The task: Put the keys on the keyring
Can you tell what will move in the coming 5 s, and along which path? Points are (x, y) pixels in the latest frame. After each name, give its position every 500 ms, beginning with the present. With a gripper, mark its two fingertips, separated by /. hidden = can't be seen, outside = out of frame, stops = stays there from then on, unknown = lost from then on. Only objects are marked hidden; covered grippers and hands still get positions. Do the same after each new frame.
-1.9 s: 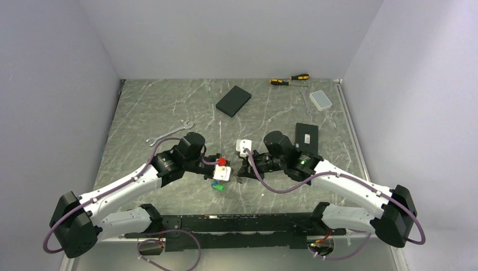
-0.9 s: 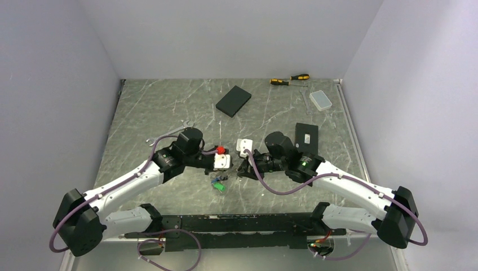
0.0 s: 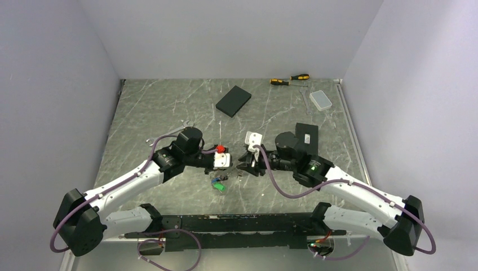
robot's right gripper: (237, 166)/(238, 160) (234, 165)/(235, 164) (234, 170)/(234, 170) (238, 175)/(238, 173) (235, 165)/(239, 157) (233, 166)/(238, 157) (234, 166)/(237, 161) (234, 163)/(234, 163) (235, 165)/(236, 164) (236, 169)/(236, 169) (236, 169)/(236, 169)

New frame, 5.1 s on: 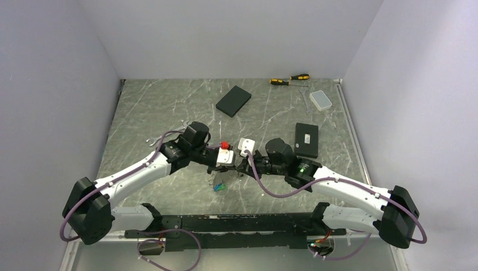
large keyring with tagged keys: (223, 178) (229, 176) (234, 173) (235, 172) (235, 172) (230, 174) (222, 170) (218, 163) (225, 146) (226, 167) (232, 164)
small dark-headed key: (240, 174) (237, 167) (239, 162) (240, 160) (240, 160) (240, 159) (239, 154) (236, 150) (234, 137) (239, 152) (238, 152)
robot's left gripper: (236, 169)/(236, 169) (235, 166)/(235, 166) (235, 159)/(235, 159) (235, 159)/(235, 159) (235, 159)/(235, 159) (235, 157)/(235, 157) (235, 148)/(235, 148) (235, 141)/(235, 141) (236, 141)/(236, 141) (236, 148)/(236, 148) (235, 150)/(235, 150)
robot's right gripper: (236, 169)/(236, 169) (238, 168)/(242, 157) (239, 167)/(243, 156) (241, 165)/(246, 152) (240, 161)/(242, 156) (240, 158)/(240, 158) (238, 154)/(238, 154) (229, 157)/(232, 150) (242, 158)/(247, 147) (246, 152)/(250, 144) (239, 151)/(241, 145)

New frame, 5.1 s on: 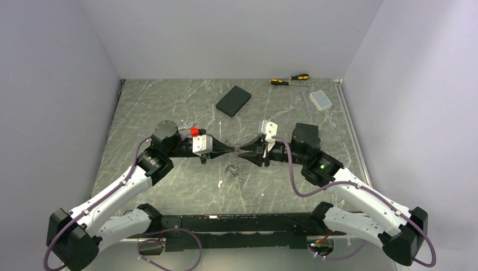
large keyring with tagged keys: (234, 162) (238, 164) (230, 169) (233, 166) (232, 167) (232, 163) (230, 164) (232, 165) (227, 159) (229, 153) (229, 160)
small dark-headed key: (238, 152) (238, 151) (238, 153) (238, 150) (238, 155) (238, 149) (236, 146) (236, 147) (233, 143) (232, 139) (233, 144)
robot's left gripper: (234, 150)/(234, 150) (234, 149)/(234, 149) (234, 149)/(234, 149) (234, 148)/(234, 148) (233, 147)/(233, 147) (232, 147)/(232, 147) (232, 145)/(232, 145) (231, 146)/(231, 146) (230, 142)/(230, 142) (230, 141)/(230, 141) (227, 141)/(228, 144)
robot's right gripper: (238, 154)/(240, 148) (237, 165)/(238, 152) (238, 163)/(240, 147) (236, 166)/(238, 150) (235, 167)/(236, 153) (234, 165)/(237, 152) (242, 159)/(246, 148) (235, 151)/(238, 142) (231, 147)/(232, 143) stops

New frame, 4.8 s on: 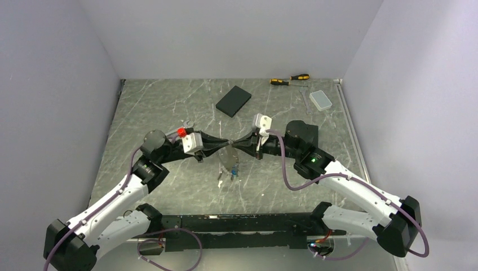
robot's left gripper: (228, 141)/(228, 143) (225, 138)/(226, 144) (227, 143)/(227, 149) (230, 149)/(229, 155) (232, 147)/(232, 151) (233, 151)/(233, 151) (233, 149)/(233, 149) (233, 148)/(233, 148) (232, 147)/(232, 147) (232, 143)/(232, 143) (229, 131)/(229, 131)

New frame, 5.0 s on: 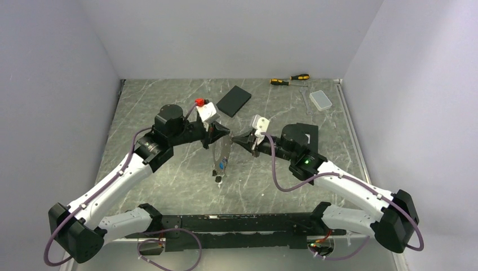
large keyring with tagged keys: (222, 157) (218, 152) (227, 144) (225, 157) (221, 157) (229, 155) (219, 159) (230, 163) (229, 165) stops
small dark-headed key: (232, 138) (229, 135) (227, 135) (230, 138) (229, 140) (229, 140) (229, 140) (230, 146) (231, 149) stops
robot's left gripper: (229, 130)/(229, 130) (227, 127)/(227, 127) (225, 129)/(225, 129) (227, 136)/(227, 136) (228, 138)/(228, 138) (228, 139)/(228, 139) (228, 139)/(228, 139) (222, 136)/(224, 145) (225, 144)/(225, 151) (229, 148)/(228, 154) (230, 151)/(229, 152)
robot's right gripper: (232, 139)/(232, 139) (225, 139)/(226, 135) (237, 149)/(239, 142) (237, 149)/(240, 141) (230, 145)/(232, 139) (228, 142)/(229, 137) (228, 139)/(228, 139) (230, 145)/(230, 144) (231, 152)/(231, 152) stops

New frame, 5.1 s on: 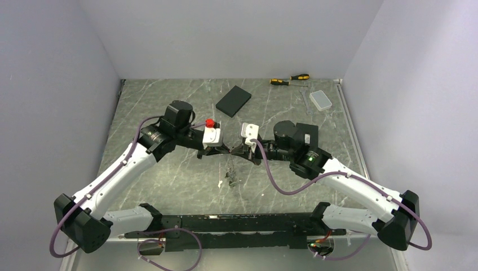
large keyring with tagged keys: (231, 169) (232, 171) (232, 166) (232, 162) (228, 161) (222, 156) (222, 147) (209, 138) (215, 135) (220, 141) (223, 146)
small dark-headed key: (232, 153) (235, 153) (237, 148) (236, 143) (236, 143) (235, 140) (233, 131) (227, 125) (229, 119) (227, 120) (225, 124)
robot's left gripper: (230, 152)/(230, 152) (230, 153)/(230, 153) (231, 148)/(231, 148) (232, 142)/(232, 142) (232, 140)/(232, 140) (232, 135)/(232, 135) (230, 123)/(230, 123) (226, 116)/(226, 116) (223, 114)/(223, 114) (221, 118)/(221, 118) (220, 122)/(220, 122)
robot's right gripper: (231, 152)/(231, 152) (232, 152)/(236, 141) (239, 148)/(242, 140) (237, 148)/(238, 143) (236, 143)/(237, 141) (236, 140)/(236, 140) (236, 132)/(236, 132) (223, 127)/(223, 127) (222, 130)/(225, 123) (241, 146)/(247, 134) (232, 133)/(237, 123)

